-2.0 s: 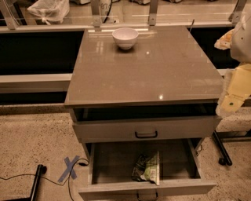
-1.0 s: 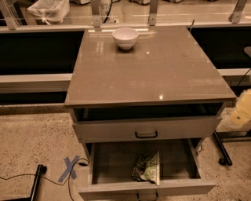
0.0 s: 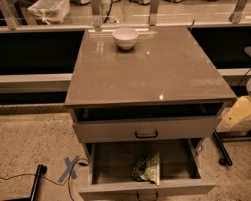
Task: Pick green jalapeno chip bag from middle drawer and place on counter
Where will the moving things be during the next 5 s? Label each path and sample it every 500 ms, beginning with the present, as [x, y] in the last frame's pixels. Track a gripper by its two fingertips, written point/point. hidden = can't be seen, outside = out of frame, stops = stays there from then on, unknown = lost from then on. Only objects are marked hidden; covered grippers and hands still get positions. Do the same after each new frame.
robot gripper with yellow fingers: [224, 124]/[249, 116] [210, 120]/[249, 125] [200, 122]/[248, 131] [192, 128]/[243, 135] [185, 134]/[238, 140] [184, 137]/[235, 150] [183, 139]/[233, 160] [181, 138]/[216, 163] [181, 138]/[208, 164] [177, 140]/[202, 166] [170, 144]/[195, 168]

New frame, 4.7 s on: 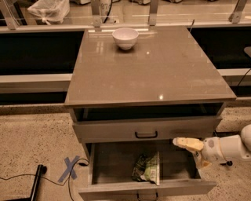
green jalapeno chip bag: [147, 168] [147, 168] [147, 168] [147, 168] [147, 168] [147, 168] [147, 168] [148, 168] [153, 166] [160, 165] [167, 163]
robot gripper with yellow fingers: [174, 141]/[198, 167] [168, 145]/[193, 168] [162, 147]/[188, 168] [156, 148]/[182, 167] [152, 150]/[176, 167] [148, 153]/[171, 166] [149, 156]/[163, 164] [153, 159]/[157, 162] [159, 157]/[161, 160] [165, 155]/[168, 158] [171, 153]/[174, 156]

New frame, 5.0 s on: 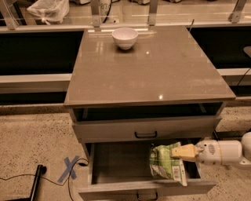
green jalapeno chip bag: [167, 163] [180, 144] [192, 125] [194, 112] [191, 99] [190, 91] [188, 83] [184, 75] [173, 65] [166, 60] [164, 63]
robot gripper with yellow fingers: [171, 153]/[174, 156] [183, 132]/[186, 137] [194, 112]/[197, 117] [198, 94]/[201, 100] [194, 77]/[198, 83] [190, 67]/[195, 75] [186, 58]/[192, 66] [182, 49]/[187, 58] [176, 43]/[181, 52] [170, 40]/[175, 48] [168, 42]/[173, 50]

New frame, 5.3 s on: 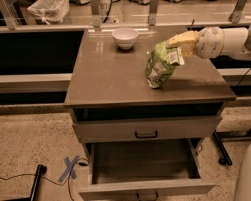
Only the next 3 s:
green jalapeno chip bag: [163, 63] [165, 63] [169, 63] [171, 64] [175, 66] [176, 71] [177, 75]
robot gripper with yellow fingers: [167, 43]/[172, 50] [167, 36]/[175, 55] [173, 18]/[181, 63] [175, 17]/[184, 64] [189, 16]/[190, 67] [204, 17]/[198, 69] [217, 17]/[208, 70]

